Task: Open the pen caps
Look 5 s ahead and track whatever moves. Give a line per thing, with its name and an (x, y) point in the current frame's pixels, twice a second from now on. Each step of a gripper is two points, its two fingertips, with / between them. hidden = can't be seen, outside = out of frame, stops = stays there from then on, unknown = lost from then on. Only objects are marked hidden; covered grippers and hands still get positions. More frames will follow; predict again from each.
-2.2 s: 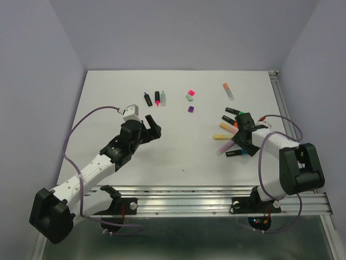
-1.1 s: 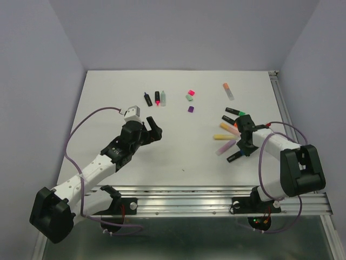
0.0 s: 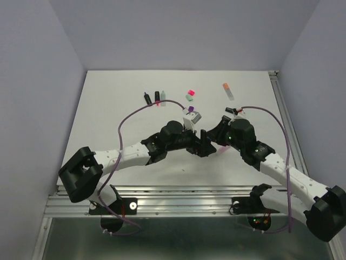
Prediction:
black highlighter with blue tip: (205, 142) (202, 139) (199, 140) (198, 140) (192, 137) (177, 133) (161, 128) (148, 127) (143, 129) (144, 121) (142, 107)
blue pen cap: hidden hidden (203, 132) (202, 132) (202, 132) hidden hidden hidden hidden hidden (200, 101)
robot's left gripper: (204, 143)/(216, 149) (199, 138)/(211, 143) (203, 141)/(205, 142) (202, 141)/(204, 141) (201, 141)/(204, 141) (198, 166)/(201, 166) (166, 137)/(168, 137) (145, 129)/(147, 128) (143, 130)/(145, 129) (144, 122)/(146, 121) (142, 104)/(145, 103)
robot's right gripper: (207, 132)/(211, 133) (202, 128)/(206, 129) (201, 128)/(205, 130) (199, 128)/(202, 130) (200, 125)/(204, 127) (222, 91)/(226, 94) (206, 91)/(210, 93) (196, 95)/(200, 96) (200, 99)/(204, 100) (194, 99)/(209, 101) (218, 112)/(234, 119)

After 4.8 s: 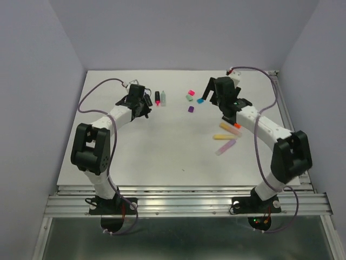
black highlighter with blue tip: (145, 110) (137, 101) (141, 102) stops
robot's left gripper: (145, 111)/(147, 110) (137, 103)/(139, 102) (139, 104)/(141, 103) (132, 108)/(147, 102) (131, 123)/(147, 118) (134, 126)/(149, 121) stops
robot's right gripper: (207, 94)/(224, 100) (221, 124)/(236, 133) (221, 126)/(235, 135) (223, 129)/(237, 139) (228, 137)/(244, 148) (225, 144)/(240, 154) (222, 141)/(237, 148) (224, 142)/(237, 148) (226, 140)/(238, 146) (229, 139)/(236, 143) (228, 140)/(232, 142)

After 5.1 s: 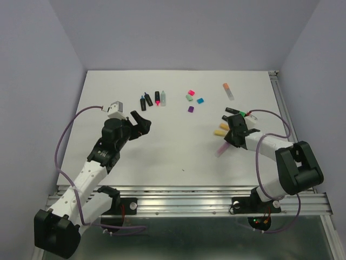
lilac highlighter: (223, 149) (215, 145) (210, 141) hidden (209, 142) (205, 146) (196, 158) (156, 129) (147, 120) (144, 118) (141, 114)
lilac pen cap: hidden (218, 136) (212, 133) hidden (212, 135) (213, 128) (215, 109) (201, 113) (197, 110) stops
robot's left gripper: (135, 126)/(150, 122) (161, 133)/(173, 135) (195, 143)/(207, 147) (203, 142)/(217, 148) (209, 146)/(212, 147) (210, 145)/(213, 145) (198, 160)/(201, 160) (158, 127)/(160, 126) (148, 120)/(151, 118) (146, 119)/(148, 117) (144, 117)/(146, 116)
robot's right gripper: (226, 139)/(230, 142) (215, 134)/(219, 135) (209, 129)/(212, 130) (210, 130)/(213, 132) (210, 130)/(213, 132) (211, 126)/(215, 129) (219, 101)/(223, 103) (201, 106)/(204, 107) (197, 105)/(201, 106) (194, 104)/(204, 106) (207, 112)/(223, 117)

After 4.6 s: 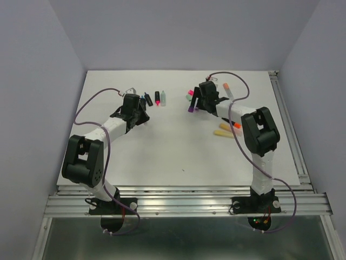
lilac highlighter: (144, 118) (141, 113) (139, 110) hidden (140, 108) stops
robot's left gripper: (146, 119)/(148, 117) (143, 117)/(145, 116) (135, 106)/(137, 105) (136, 107)/(139, 106) (132, 109)/(146, 104) (143, 121)/(158, 116) (145, 130)/(161, 127) stops
robot's right gripper: (193, 103)/(206, 105) (211, 125)/(227, 130) (216, 128)/(230, 134) (216, 127)/(230, 133) (218, 128)/(232, 136) (221, 133)/(237, 140) (206, 133)/(220, 125) (209, 144)/(219, 132) (210, 143)/(219, 130) (210, 141)/(219, 128) (212, 141)/(221, 129)

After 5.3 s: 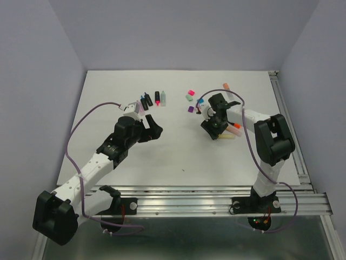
yellow highlighter: (225, 136) (226, 137) (224, 140) (205, 135) (191, 141) (187, 142) (185, 142) (183, 143) (182, 148) (173, 151) (157, 136)
yellow pen cap: hidden hidden hidden (204, 123) (196, 130) (192, 133) (190, 133) (190, 129) (191, 116) hidden hidden
robot's left gripper: (147, 131)/(162, 129) (147, 131)/(162, 129) (146, 130)/(162, 128) (160, 133)/(172, 136) (175, 142)/(186, 148) (178, 144)/(190, 150) (186, 142)/(194, 147) (188, 143)/(190, 145) (189, 157)/(191, 157) (176, 154)/(179, 154) (158, 140)/(161, 139)
robot's right gripper: (213, 139)/(219, 133) (215, 138)/(222, 132) (216, 136)/(219, 134) (200, 127)/(203, 126) (190, 134)/(193, 136) (188, 134)/(190, 137) (186, 134)/(188, 136) (185, 133)/(187, 136) (196, 108)/(198, 111) (195, 101)/(199, 104) (188, 110)/(192, 111)

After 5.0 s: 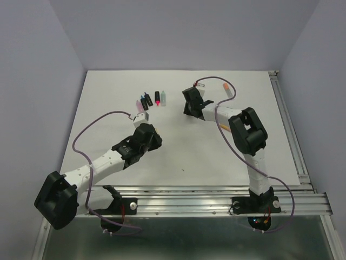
yellow highlighter: (157, 136) hidden hidden hidden (151, 113) stops
robot's left gripper: (158, 140)/(161, 139) (154, 138)/(157, 137) (155, 118)/(158, 117) (153, 116)/(155, 116) (146, 118)/(157, 117) (143, 110)/(160, 107) (150, 131)/(166, 129) stops
robot's right gripper: (188, 110)/(192, 111) (183, 109)/(196, 111) (197, 101)/(214, 106) (212, 127)/(228, 135) (213, 129)/(229, 137) (217, 132)/(234, 138) (215, 115)/(232, 113) (212, 123)/(229, 119) (215, 127)/(231, 123) (216, 127)/(229, 125) (218, 130)/(230, 125)

